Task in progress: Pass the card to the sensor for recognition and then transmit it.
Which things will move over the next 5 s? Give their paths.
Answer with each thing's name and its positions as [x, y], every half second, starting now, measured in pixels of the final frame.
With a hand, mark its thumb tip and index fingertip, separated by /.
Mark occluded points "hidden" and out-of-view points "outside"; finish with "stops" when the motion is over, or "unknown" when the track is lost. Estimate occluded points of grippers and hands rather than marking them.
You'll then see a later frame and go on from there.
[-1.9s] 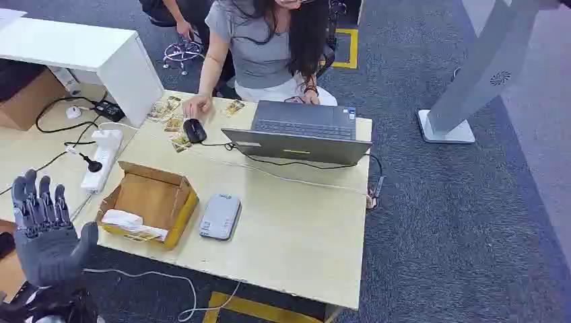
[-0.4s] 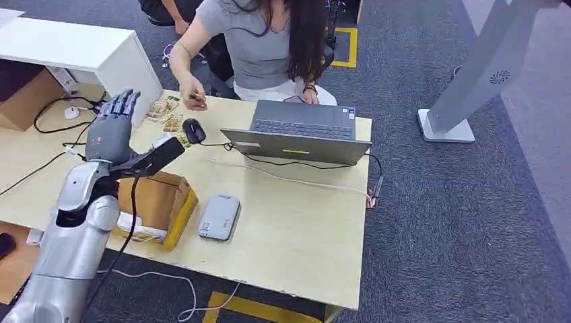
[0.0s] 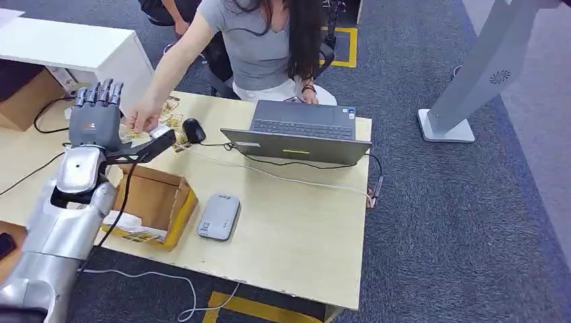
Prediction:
yellow picture card: [130, 132] [129, 122] [136, 124] [169, 139] [199, 157] [216, 179] [217, 197] [214, 196] [193, 147] [157, 97] [146, 92]
grey robot hand: [119, 112]/[120, 84] [122, 125]/[124, 112] [128, 128]/[130, 116] [162, 142]/[164, 129] [193, 160]/[196, 147] [210, 181]/[216, 170] [211, 198]/[217, 187] [208, 197]/[214, 186] [186, 149]/[191, 137] [150, 99]/[154, 87] [140, 95]/[143, 83]
human hand on the left: [141, 130]/[134, 131] [140, 120]/[132, 124] [211, 98]/[209, 103] [222, 105]/[218, 110] [228, 109]/[222, 113] [227, 109]/[222, 113] [227, 109]/[222, 113] [228, 109]/[223, 113] [214, 111]/[209, 115] [172, 104]/[166, 110] [142, 91]/[135, 98]

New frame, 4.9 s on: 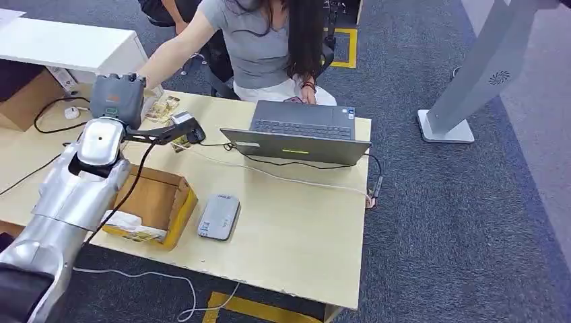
yellow picture card: [146, 92] [145, 95] [225, 112] [225, 117] stops
grey robot hand: [140, 95]/[144, 82] [138, 97]/[142, 85] [139, 98]/[145, 70] [161, 170]/[163, 123] [159, 209]/[159, 159] [140, 224]/[140, 183] [121, 240]/[122, 207] [128, 256]/[116, 199] [132, 257]/[124, 201] [130, 250]/[130, 203] [132, 246]/[133, 216]
human hand on the left: [140, 90]/[133, 96] [148, 96]/[145, 107] [215, 110]/[211, 114] [218, 111]/[212, 118] stops

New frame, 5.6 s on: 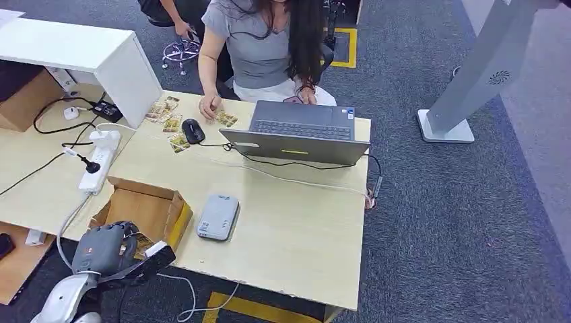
yellow picture card: [141, 239] [147, 208] [152, 176] [142, 106] [146, 78] [197, 109] [211, 120] [213, 124] stops
grey robot hand: [135, 242]/[136, 232] [138, 208]/[140, 197] [142, 173]/[144, 163] [135, 103]/[136, 90] [143, 86]/[139, 60] [142, 97]/[147, 59] outside outside outside outside [131, 305]/[97, 312]
human hand on the left: [217, 111]/[213, 119] [207, 111]/[204, 121] [197, 112]/[195, 122] [155, 112]/[148, 120] [151, 85]/[143, 93] [198, 105]/[193, 110] [210, 114]/[204, 119] [211, 117]/[204, 123] stops

